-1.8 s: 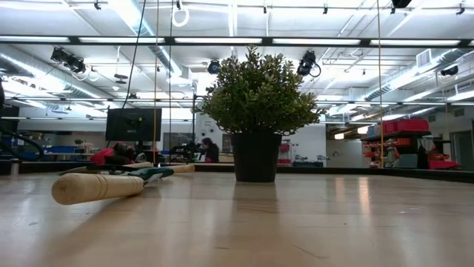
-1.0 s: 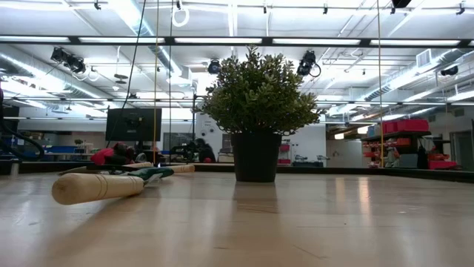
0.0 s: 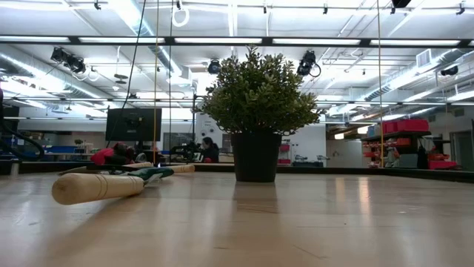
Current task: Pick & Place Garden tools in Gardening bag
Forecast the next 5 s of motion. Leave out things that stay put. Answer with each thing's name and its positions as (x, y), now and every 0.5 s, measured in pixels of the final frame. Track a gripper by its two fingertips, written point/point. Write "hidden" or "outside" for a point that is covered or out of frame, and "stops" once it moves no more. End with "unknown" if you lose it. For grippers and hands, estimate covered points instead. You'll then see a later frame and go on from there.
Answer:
robot's left gripper: outside (120, 2)/outside (124, 8)/outside (107, 15)/(44, 1) (95, 33)/(32, 20) (87, 49)/(24, 38) (51, 75)/outside (47, 102)/outside (51, 104)/outside (138, 104)/(88, 107) (146, 131)/(81, 139)

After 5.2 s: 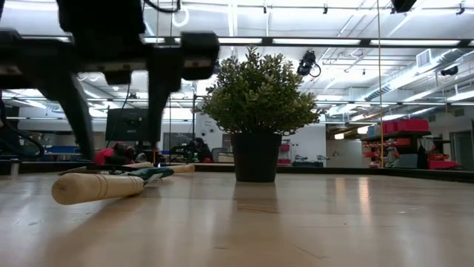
wooden-handled garden tool: (104, 185) (104, 185) (92, 185) (79, 186) (80, 189) (83, 192) (116, 158) (169, 98) (221, 39) (241, 14) hidden
robot's left gripper: (149, 150)/(89, 159) (143, 169)/(85, 177) (136, 186)/(79, 193) (135, 186)/(80, 193) (119, 188)/(87, 192) (114, 189)/(92, 191) (115, 180)/(96, 182) (134, 132)/(116, 134) (225, 40)/(210, 40) outside outside

